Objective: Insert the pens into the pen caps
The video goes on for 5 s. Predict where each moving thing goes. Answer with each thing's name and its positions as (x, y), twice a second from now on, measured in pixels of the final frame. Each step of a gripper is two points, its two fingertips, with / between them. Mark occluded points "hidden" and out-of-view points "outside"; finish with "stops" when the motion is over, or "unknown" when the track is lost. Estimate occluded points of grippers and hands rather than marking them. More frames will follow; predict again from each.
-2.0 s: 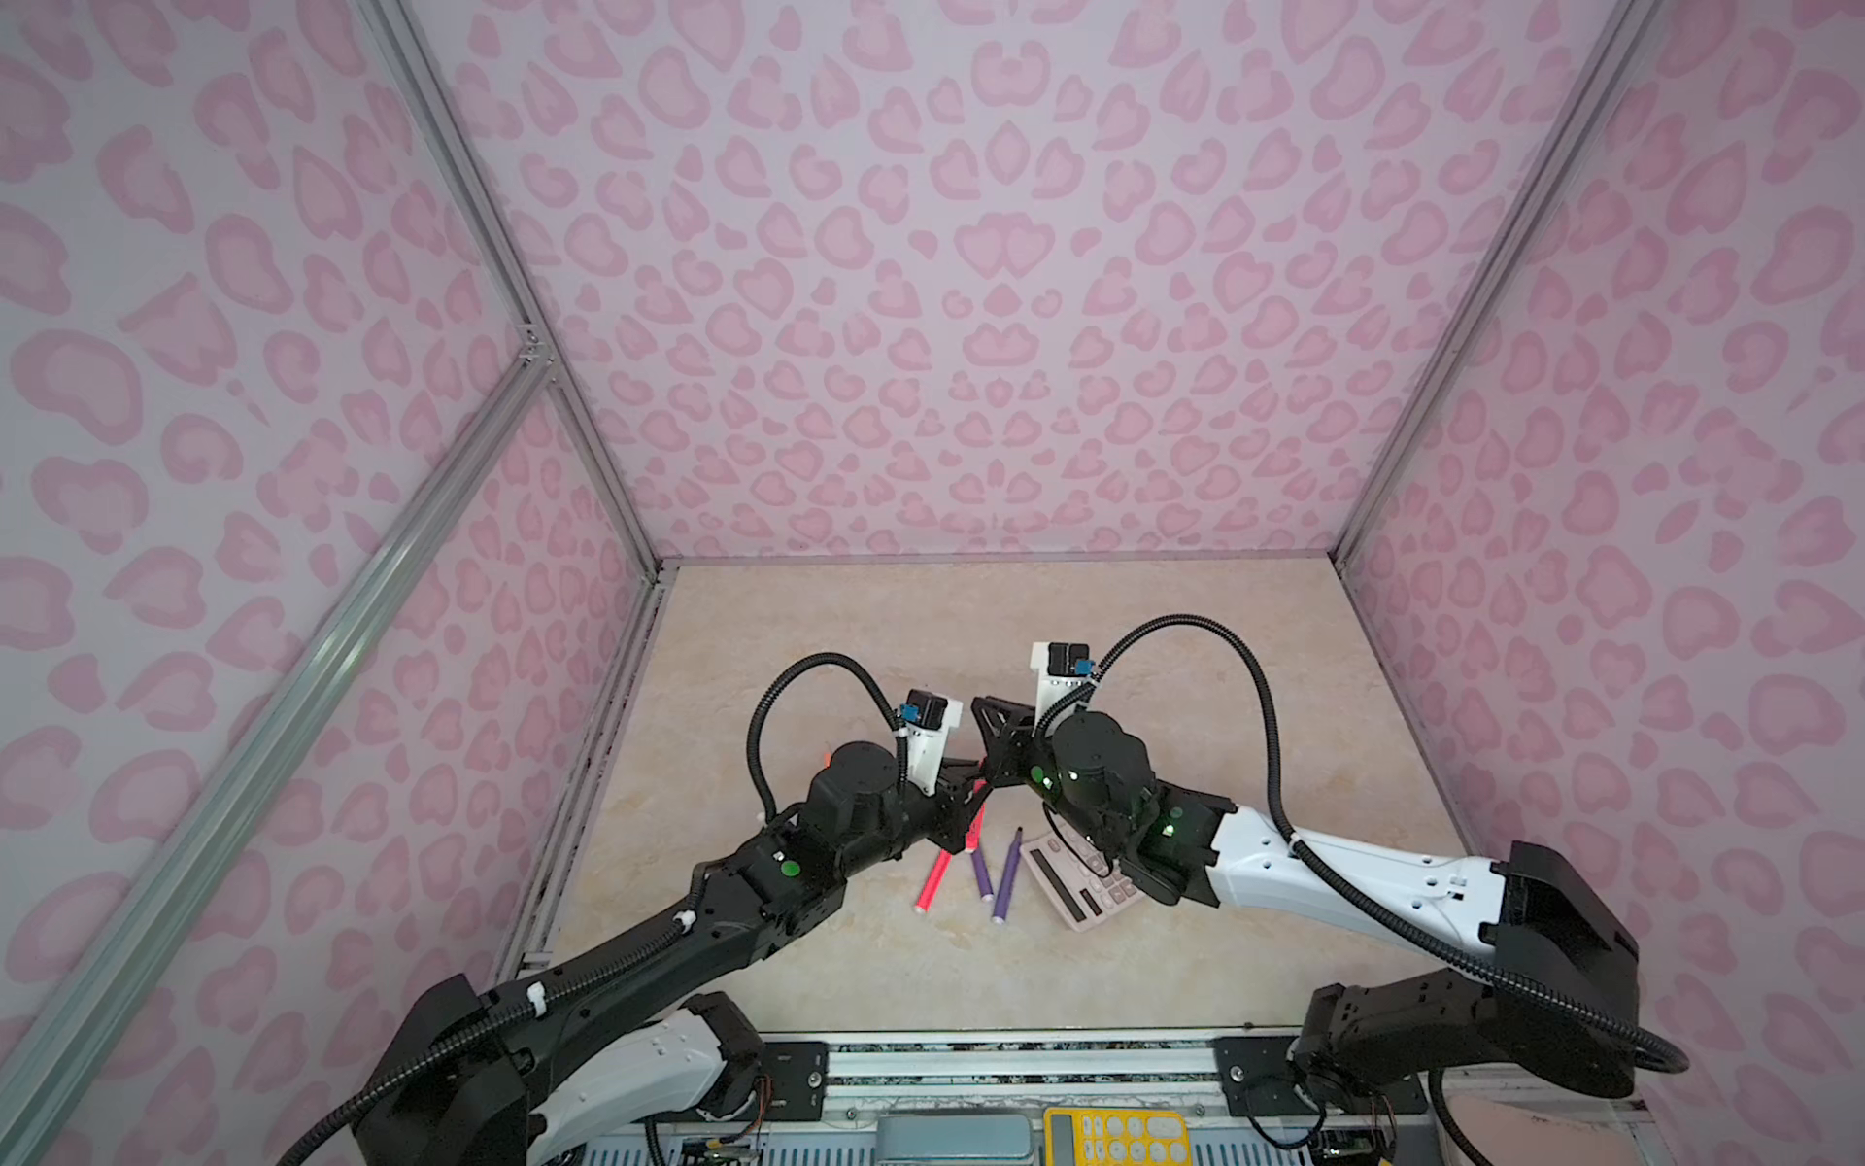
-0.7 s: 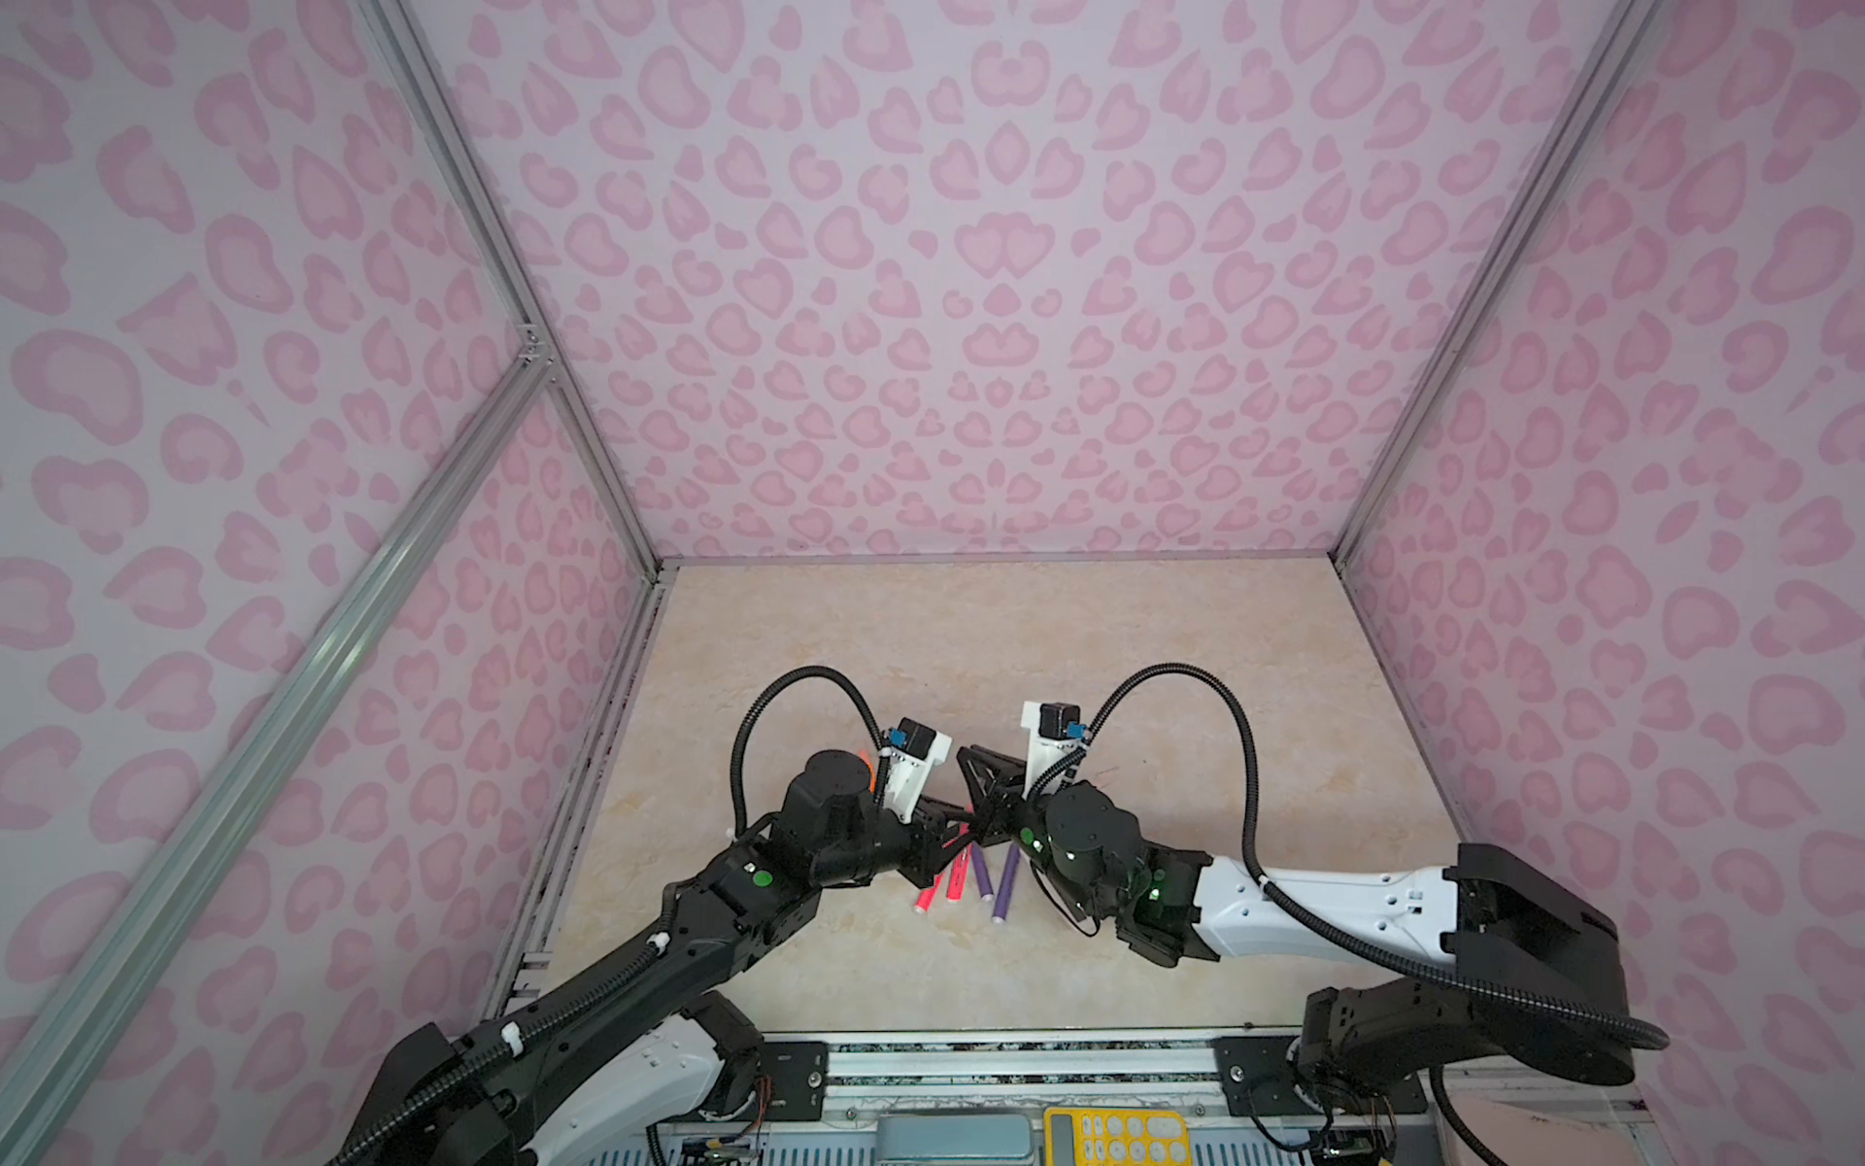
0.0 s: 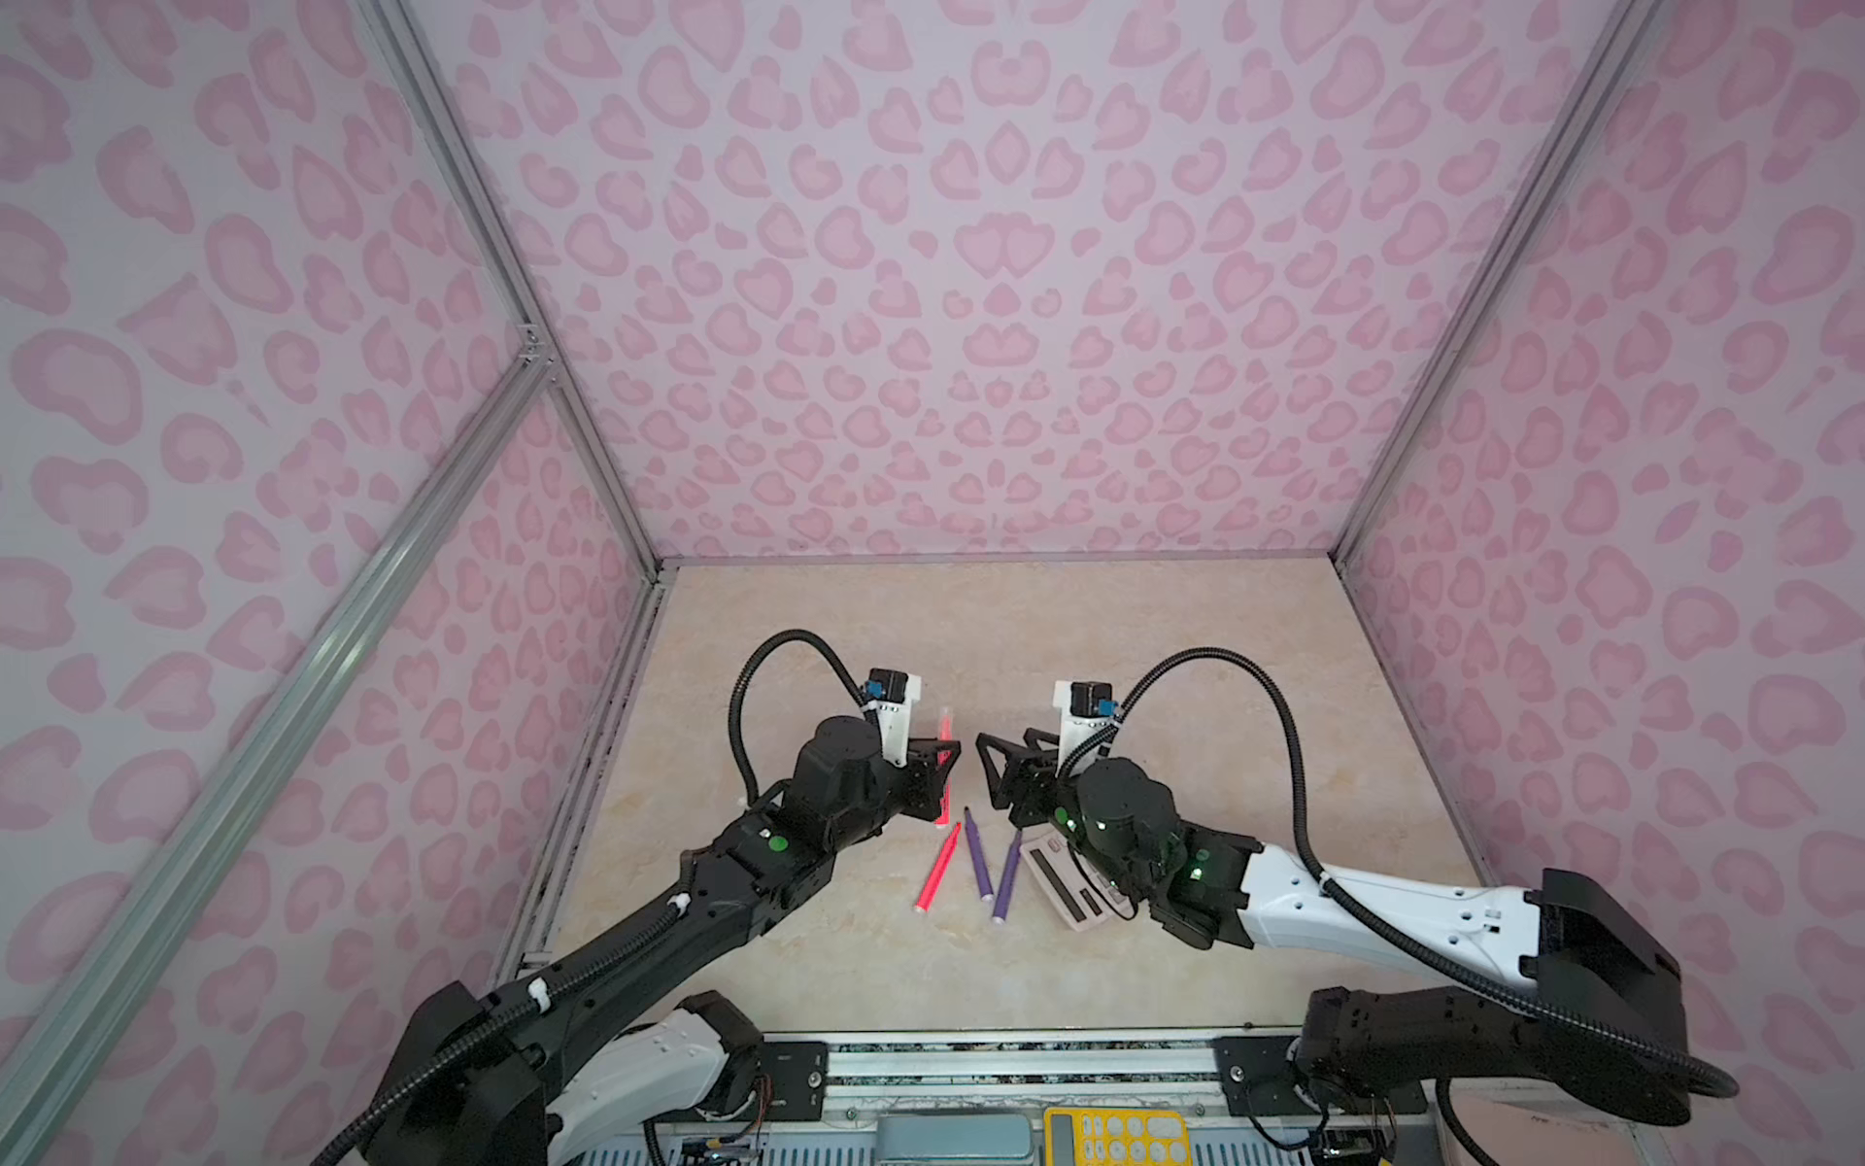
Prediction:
pink highlighter pen: (944, 772) (909, 778) (898, 793) (898, 793) hidden (898, 793) (898, 793) (898, 793) hidden hidden hidden
pink highlighter pen: (938, 866) (938, 866) (938, 866) (938, 866) (938, 866) (938, 866) (938, 866) (938, 866) (946, 841) (953, 817) (961, 785)
robot's left gripper: (947, 744)/(957, 746) (908, 754)/(919, 754) (894, 777)/(904, 776) (883, 779)/(910, 777) (897, 760)/(935, 763) (917, 847)/(954, 861) (930, 846)/(961, 859) (924, 853)/(954, 866) (931, 857)/(949, 865) (934, 848)/(942, 851) (968, 759)/(977, 762)
robot's right gripper: (980, 739)/(1023, 734) (1040, 726)/(1087, 729) (1026, 729)/(1072, 732) (1026, 716)/(1073, 721) (1057, 684)/(1103, 692) (1083, 671)/(1130, 681) (1084, 680)/(1132, 688) (1085, 679)/(1132, 688) (1088, 683)/(1135, 693) (1088, 683)/(1134, 693) (1031, 712)/(1074, 716)

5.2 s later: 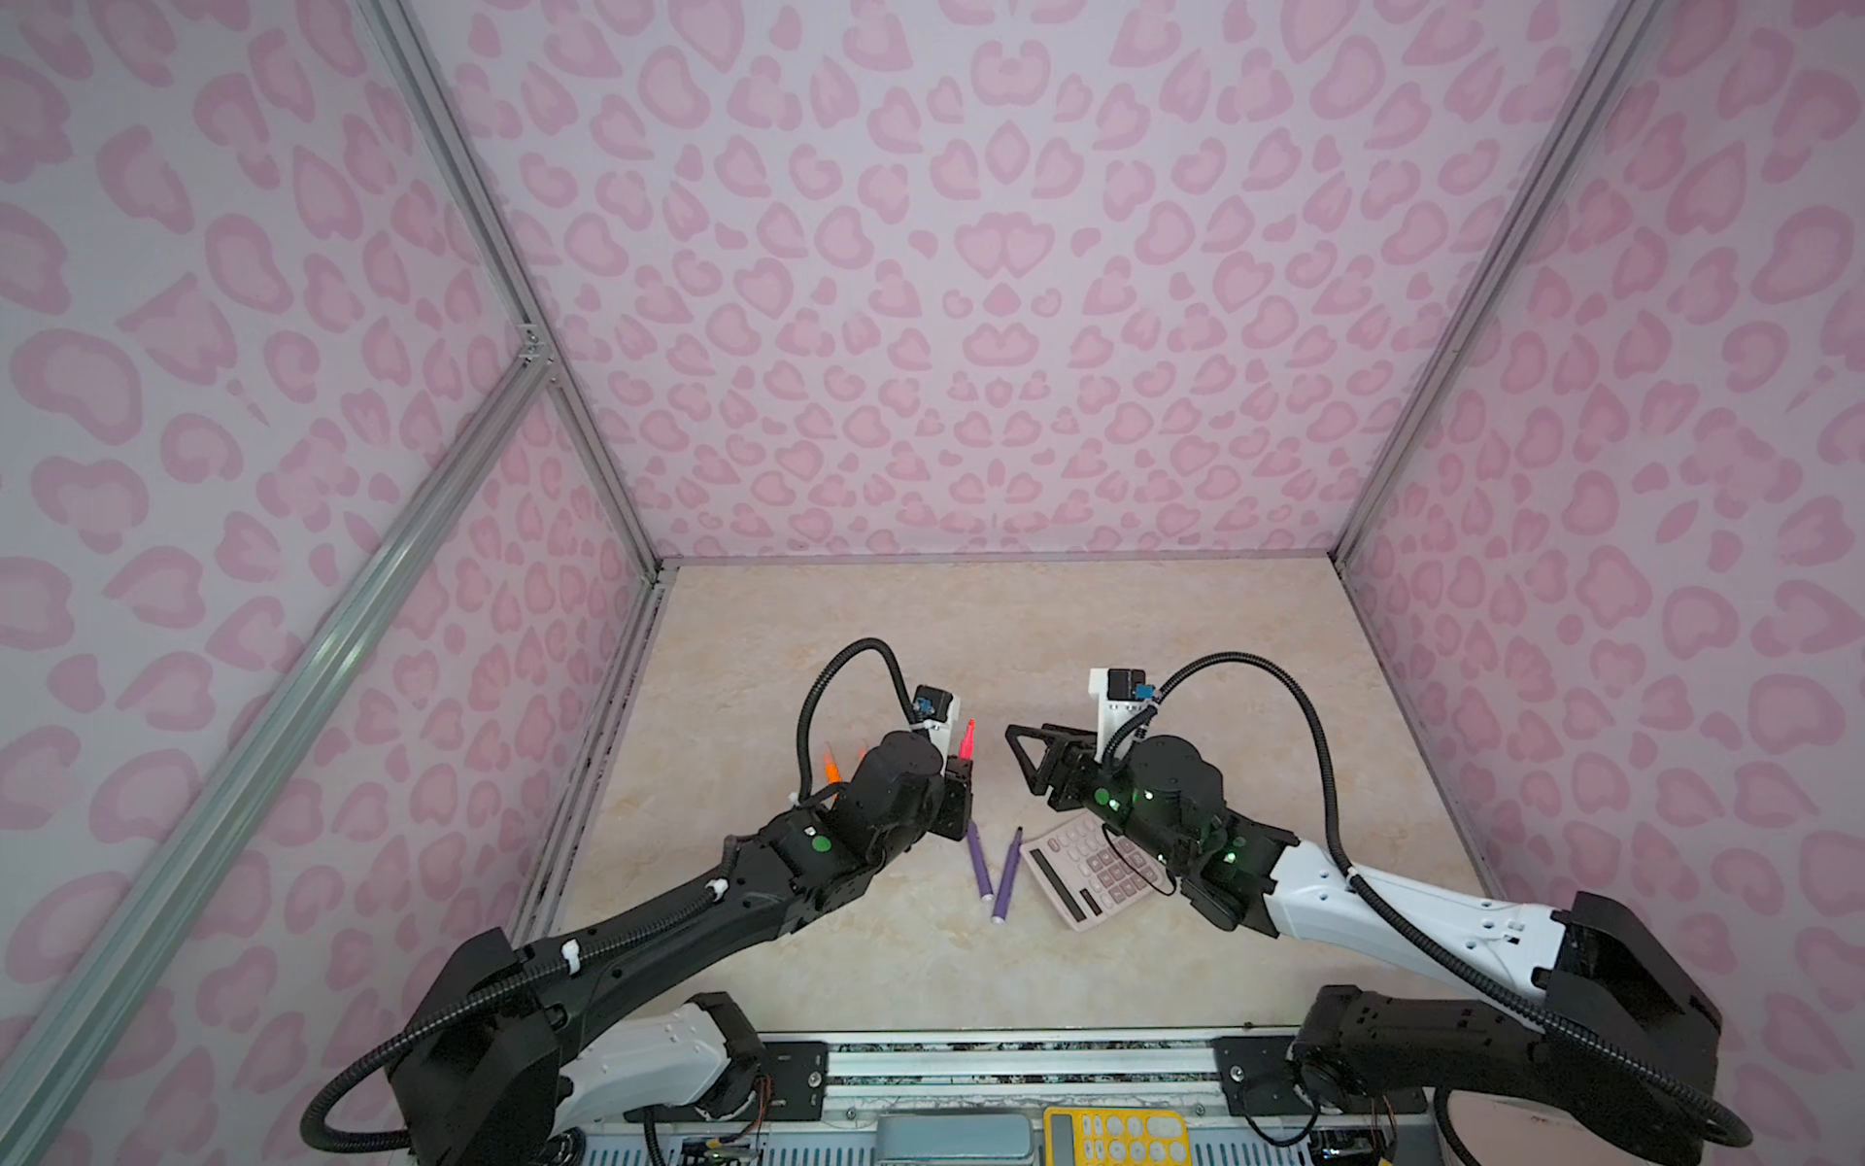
pink highlighter pen: (965, 770) (973, 764) (973, 776) (971, 783) (964, 779) (927, 750) (884, 754) (891, 762) (906, 768) (929, 776) (941, 781)
robot's left gripper: (960, 762)/(969, 765) (970, 757)/(979, 760) (973, 765)/(980, 769) (975, 766)/(983, 770) (979, 770)/(985, 773) (911, 735)/(921, 736) (884, 751)/(895, 750) (892, 760)/(903, 759) (913, 764)/(923, 764) (934, 768)/(945, 768) (944, 772)/(955, 773)
robot's right gripper: (1010, 729)/(1041, 728) (956, 742)/(988, 738) (954, 738)/(976, 735) (965, 735)/(969, 735) (963, 740)/(968, 740) (1017, 713)/(1056, 718) (1117, 732)/(1155, 755) (1065, 695)/(1104, 705) (1051, 735)/(1085, 738) (1039, 753)/(1070, 754) (1044, 758)/(1072, 759)

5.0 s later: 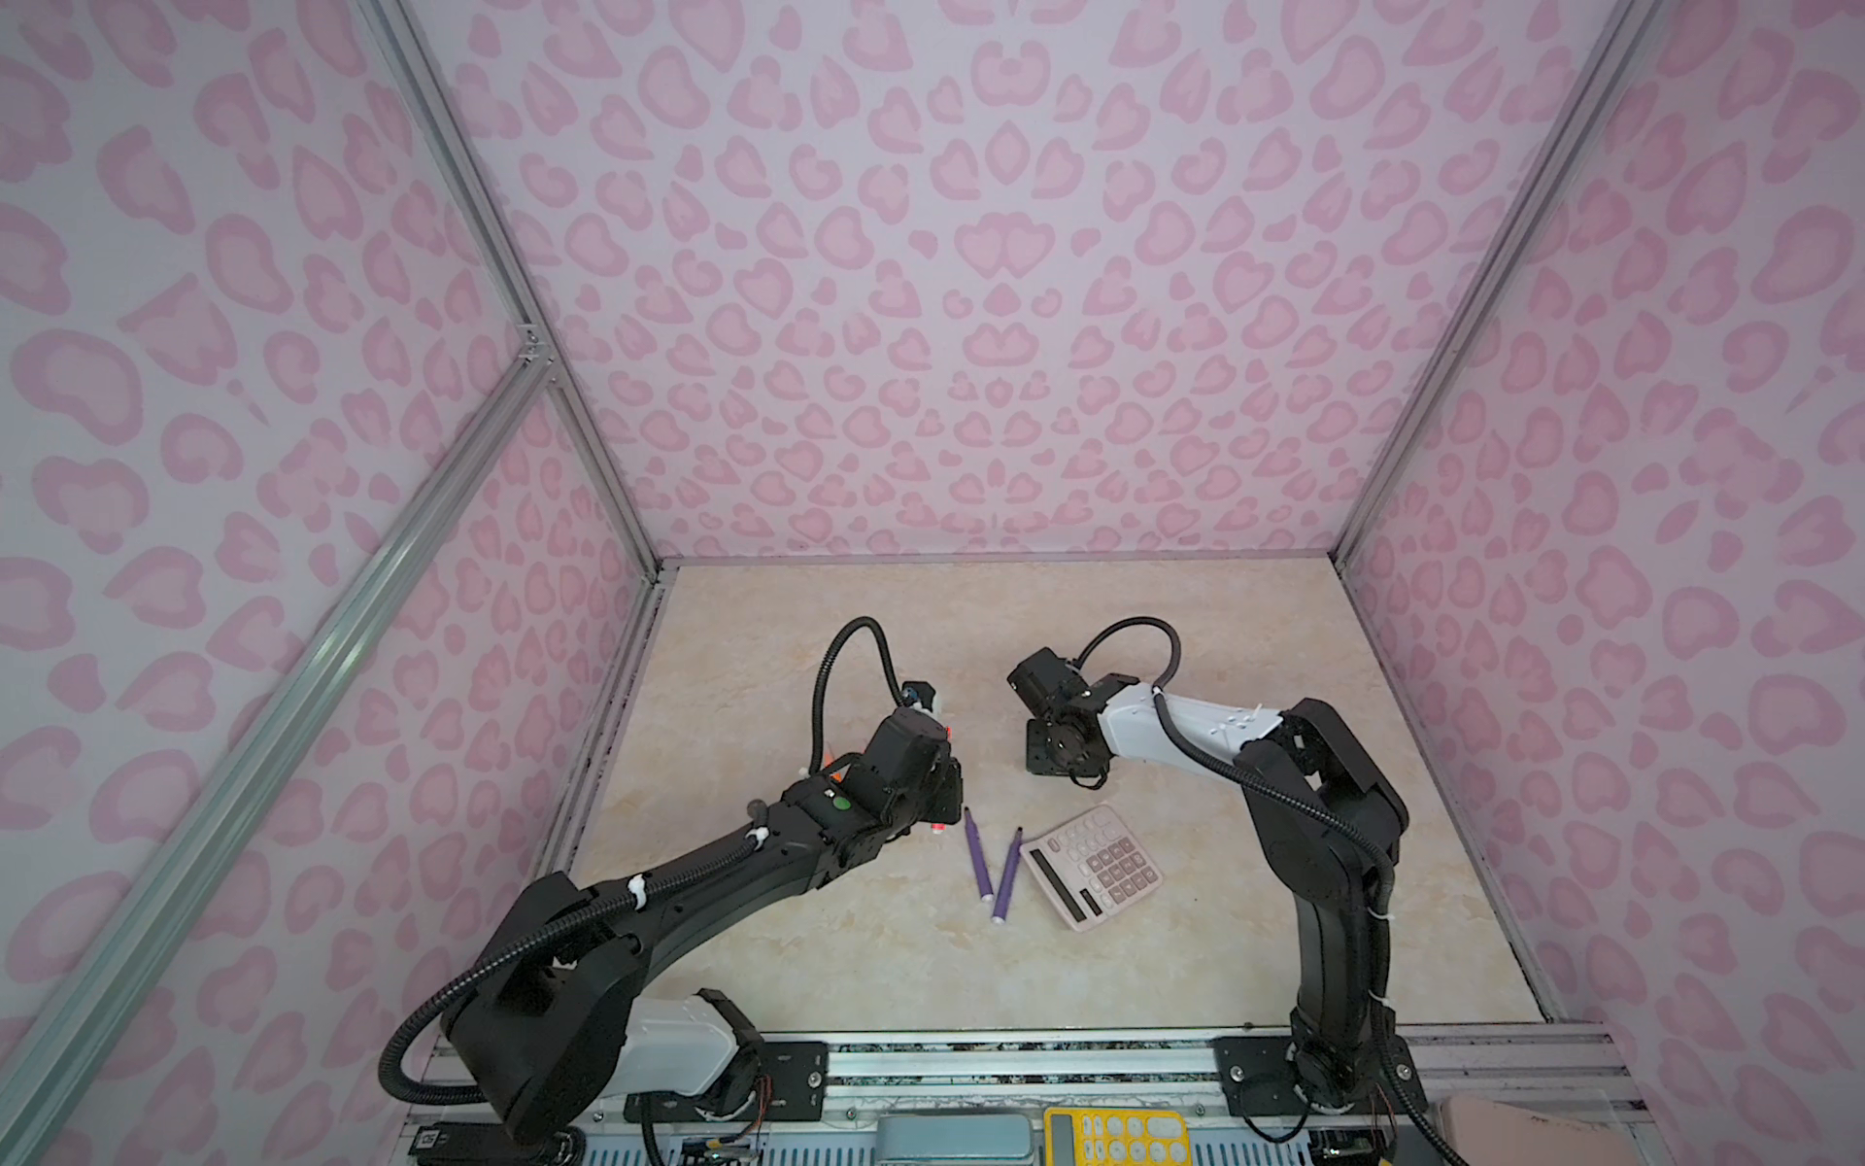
pink highlighter pen: (941, 781) (953, 778) (968, 784) (1014, 794) (1060, 798) (1092, 800) (1089, 796) (1085, 792) (1076, 791) (1067, 793) (1058, 795)
robot's left gripper: (944, 772)/(955, 773) (954, 772)/(964, 773) (966, 774)/(976, 776) (1013, 778)/(1022, 781) (1079, 785)/(1087, 788) (1105, 798)/(1112, 802) (1103, 795)/(1111, 798) (1093, 788)/(1101, 791) (1086, 783)/(1094, 786) (1071, 779)/(1080, 782) (1060, 782)/(1069, 785)
robot's right gripper: (1044, 757)/(1071, 759) (1044, 754)/(1062, 754) (1049, 755)/(1058, 755) (1095, 742)/(1102, 743) (1140, 714)/(1146, 717) (1123, 696)/(1128, 698) (1092, 707)/(1097, 708) (1096, 711)/(1101, 712) (1087, 716)/(1093, 718) (1071, 732)/(1077, 733) (1062, 737)/(1067, 738)

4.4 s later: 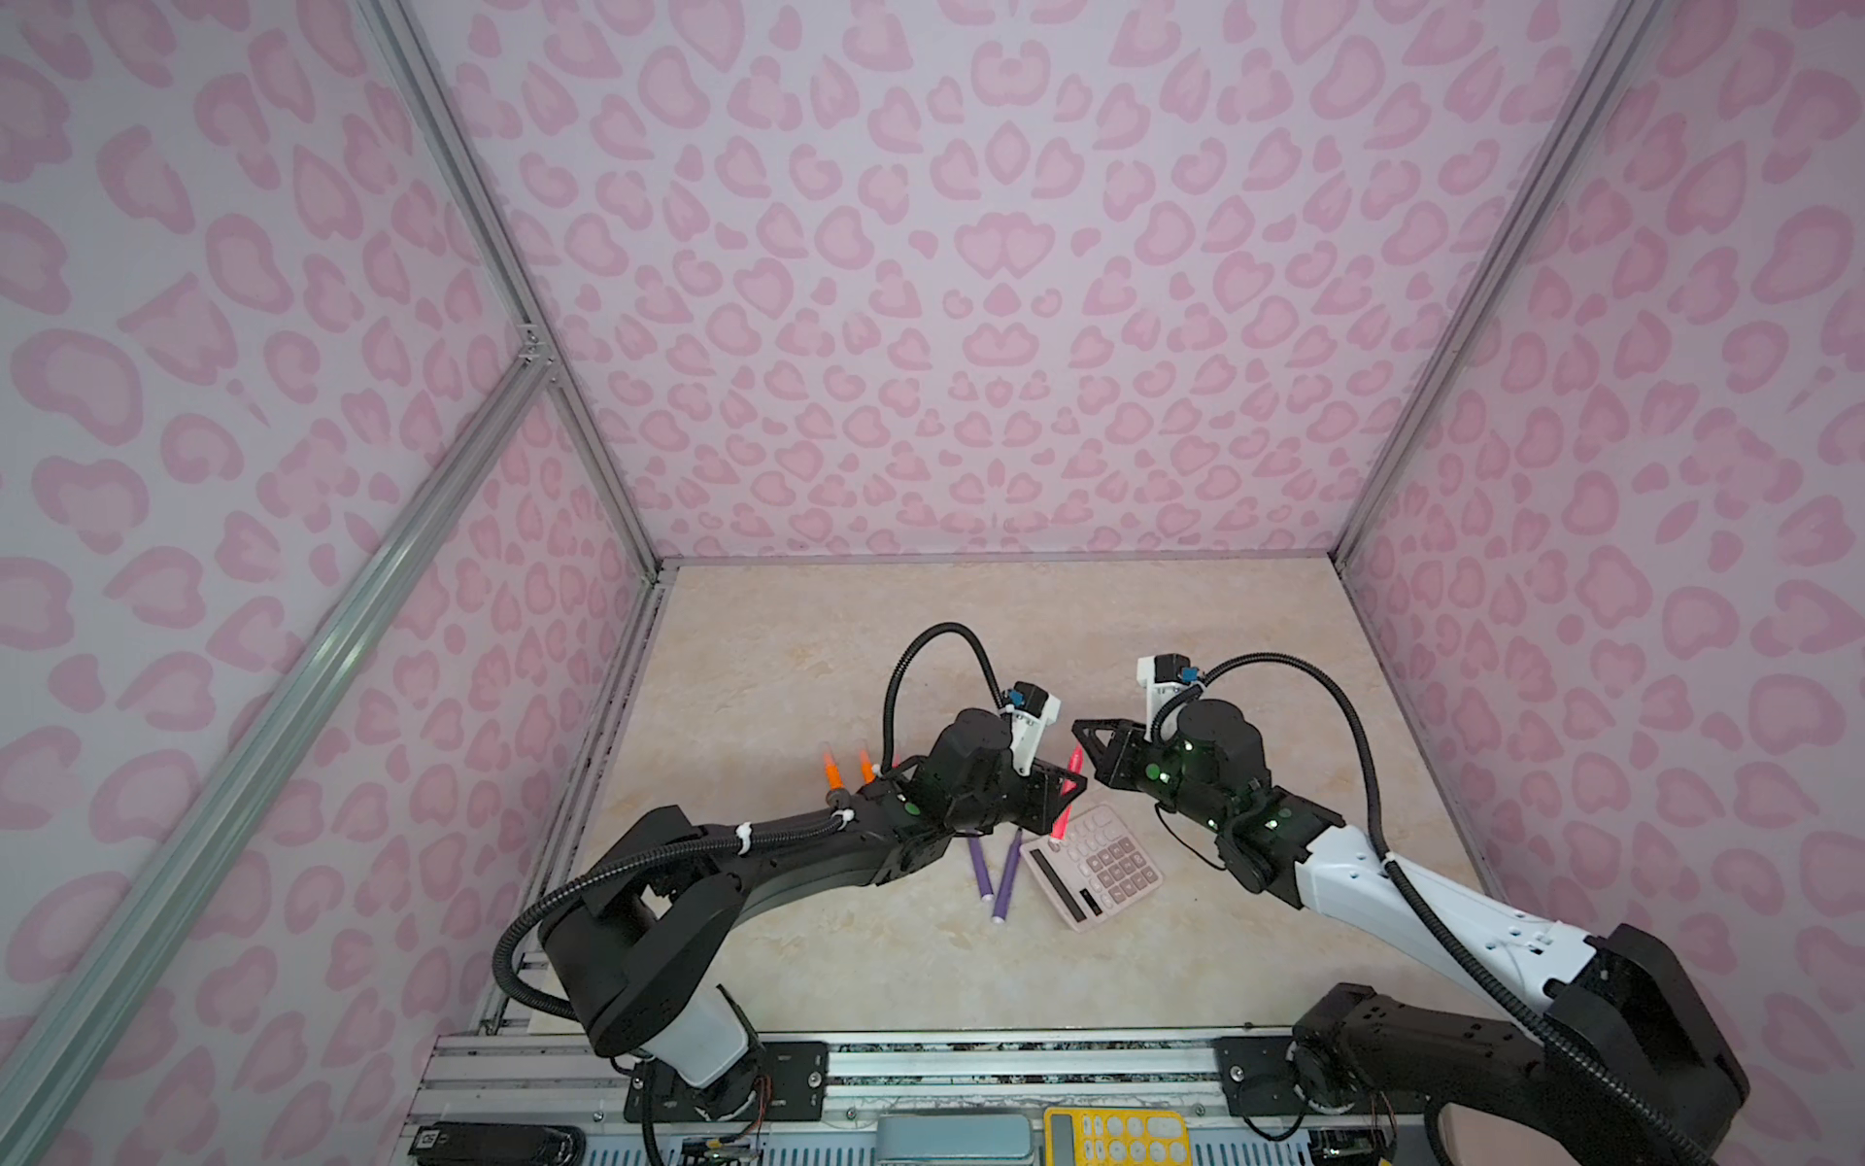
pink highlighter pen: (1069, 793) (1060, 795) (1055, 798) (1055, 802) (1064, 800) (1073, 799) (1073, 799) (1062, 803) (1036, 816) (1017, 816) (976, 770)
robot's left gripper: (1075, 779)/(1084, 783) (1062, 782)/(1071, 785) (1054, 782)/(1063, 785) (1059, 784)/(1068, 787) (1063, 770)/(1071, 774) (1087, 784)/(1096, 790) (1085, 784)/(1095, 790) (1067, 784)/(1076, 788) (1043, 794)/(1051, 798) (1025, 798)/(1034, 802) (1012, 775)/(1022, 777)
robot's right gripper: (1075, 727)/(1080, 728) (1064, 737)/(1070, 738) (1054, 737)/(1060, 739) (1059, 739)/(1064, 740) (1043, 718)/(1086, 721) (1076, 712)/(1104, 717) (1080, 717)/(1086, 718) (1063, 722)/(1067, 722) (1034, 735)/(1039, 736) (1018, 744)/(1023, 745) (1026, 741)/(1043, 742)

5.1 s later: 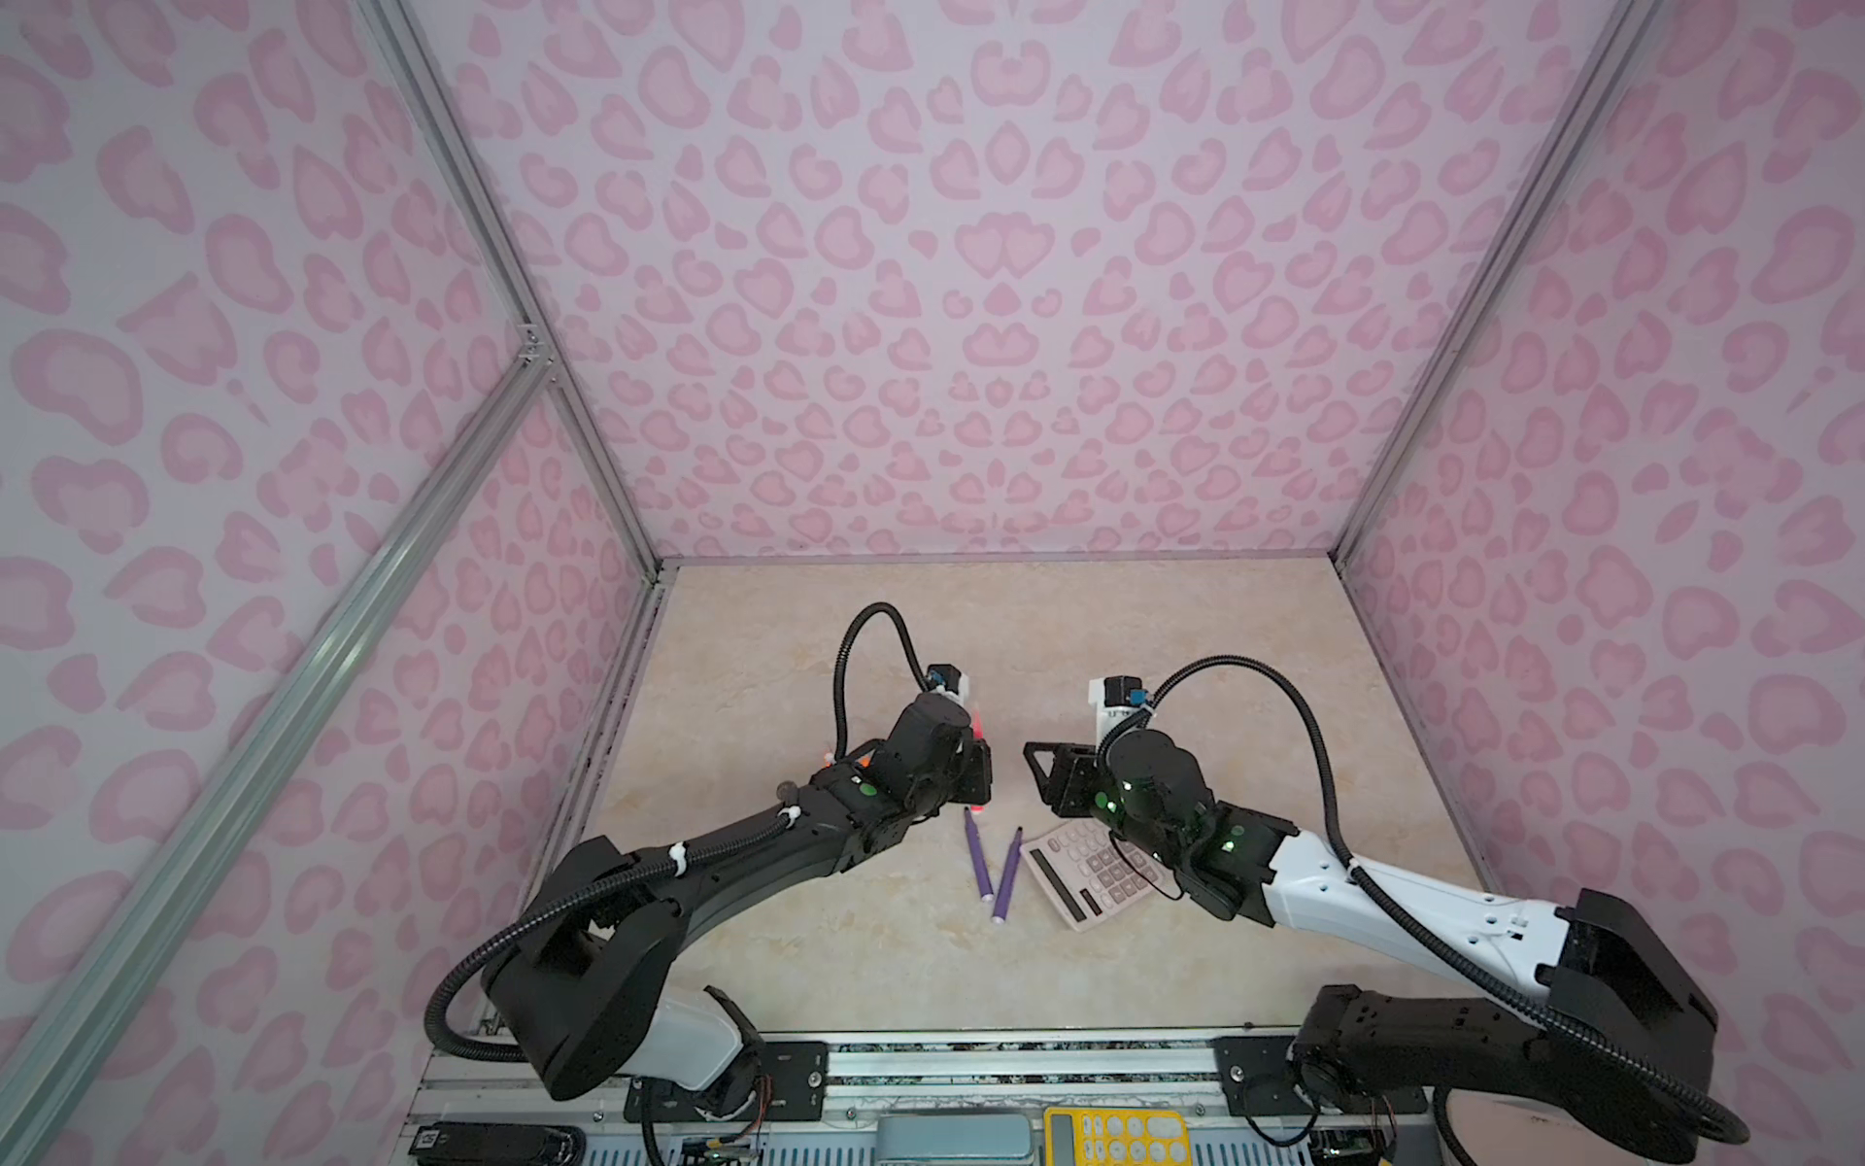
pink highlighter pen: (970, 764) (927, 773) (918, 785) stops
robot's left gripper: (983, 756)/(993, 757) (912, 756)/(922, 753) (905, 772)/(915, 769) (910, 780)/(930, 775) (917, 774)/(945, 770) (954, 818)/(984, 814) (962, 834)/(993, 828) (964, 850)/(994, 846) (968, 857)/(998, 853) (981, 847)/(985, 847) (984, 784)/(993, 784)
robot's right gripper: (1030, 745)/(1058, 747) (1069, 741)/(1108, 748) (1064, 744)/(1103, 751) (1063, 745)/(1102, 752) (1066, 743)/(1105, 750) (1070, 741)/(1108, 747) (1071, 741)/(1109, 747) (1069, 742)/(1106, 747) (1068, 742)/(1106, 747) (1072, 740)/(1110, 744) (1095, 739)/(1134, 747)

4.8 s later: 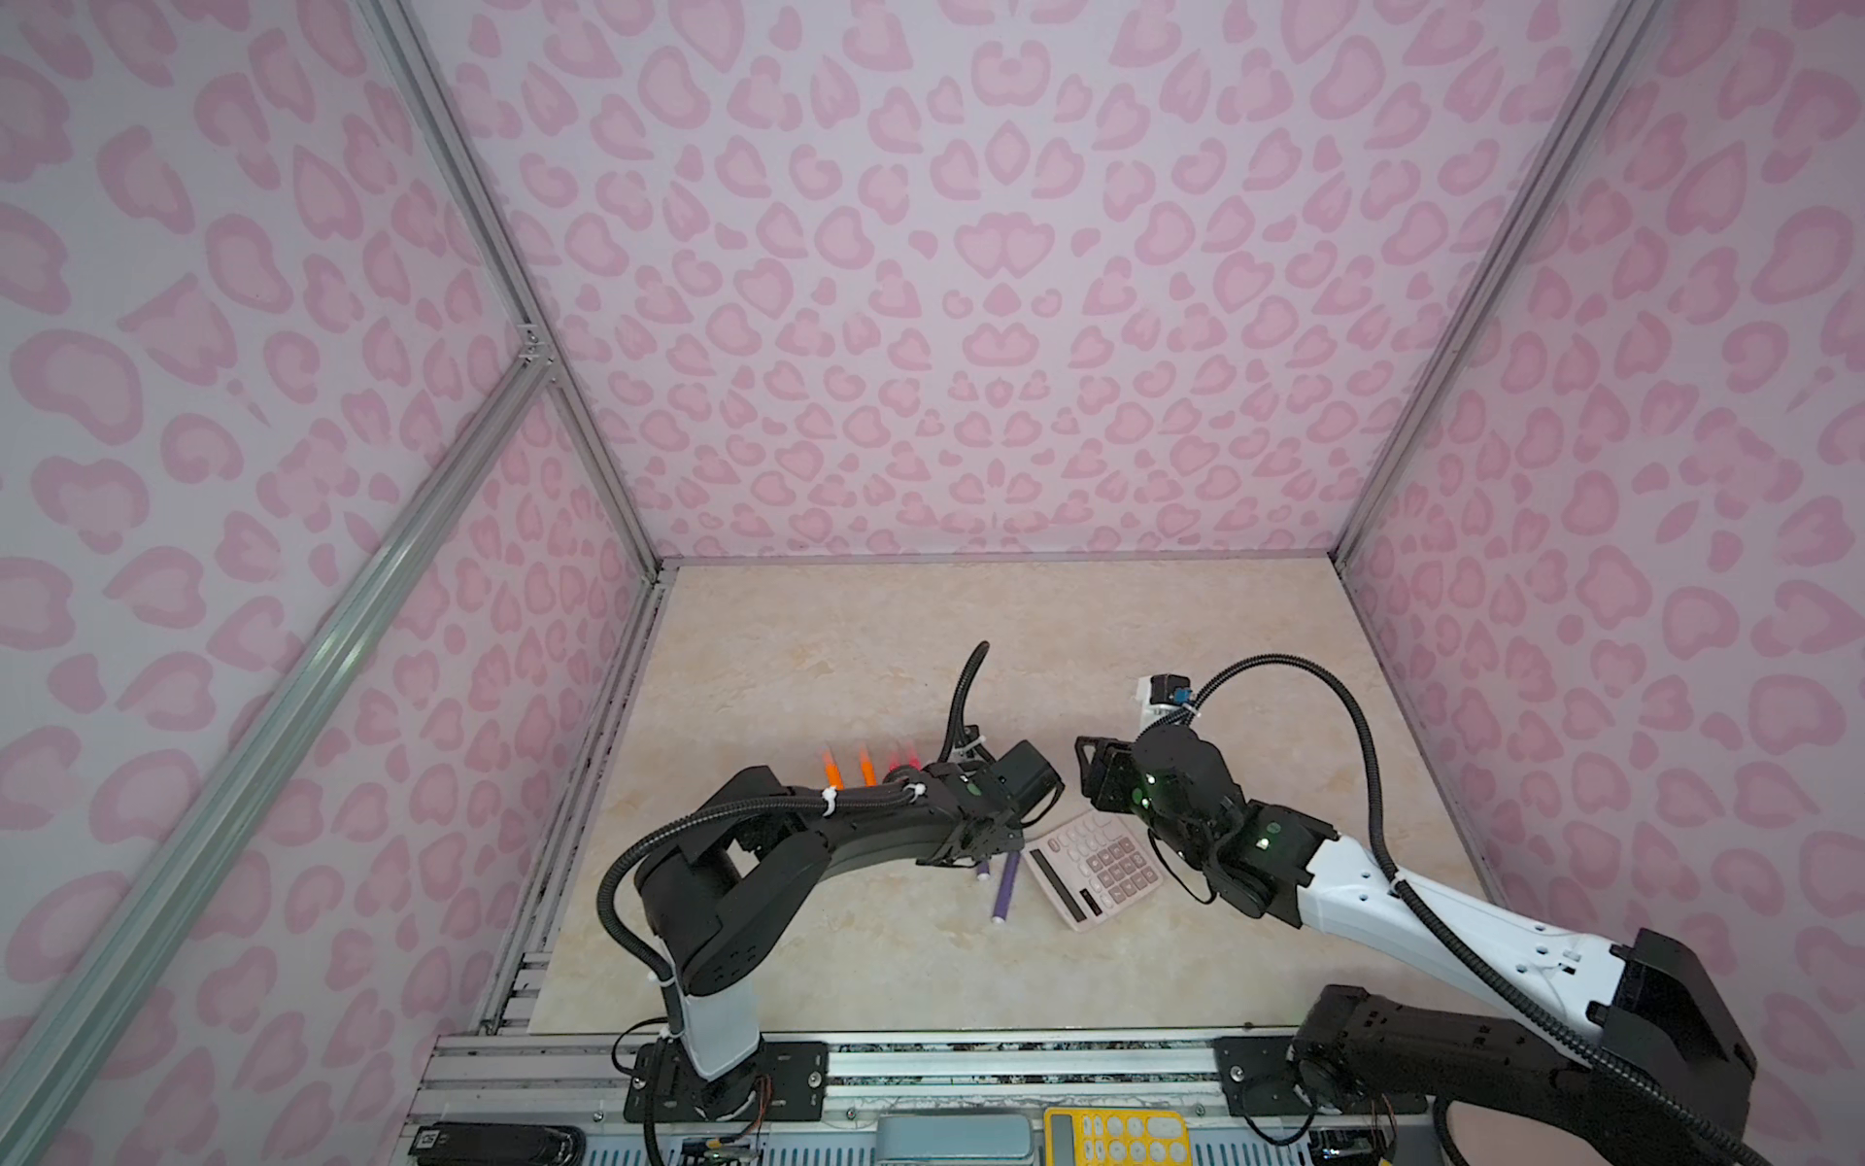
purple pen: (979, 834) (1002, 809) (1025, 785) (1036, 779) (1037, 781) (1037, 783) (1017, 772) (986, 758) (981, 760) (997, 767) (997, 767)
robot's left gripper: (978, 826)/(986, 825) (999, 766)/(1007, 768) (1033, 766)/(1041, 770) (1043, 777)/(1051, 781) (1044, 778)/(1052, 781) (1044, 780)/(1061, 788) (1047, 782)/(1055, 786) (957, 747)/(967, 747) (991, 759)/(1001, 760) stops
robot's right gripper: (1079, 741)/(1118, 746) (1078, 736)/(1118, 742) (1035, 747)/(1064, 748) (1031, 749)/(1047, 751) (1038, 751)/(1040, 751) (1037, 752)/(1042, 753) (1034, 752)/(1046, 754) (1081, 744)/(1115, 755) (1107, 754)/(1137, 765) (1102, 766)/(1130, 776) (1095, 763)/(1120, 770)

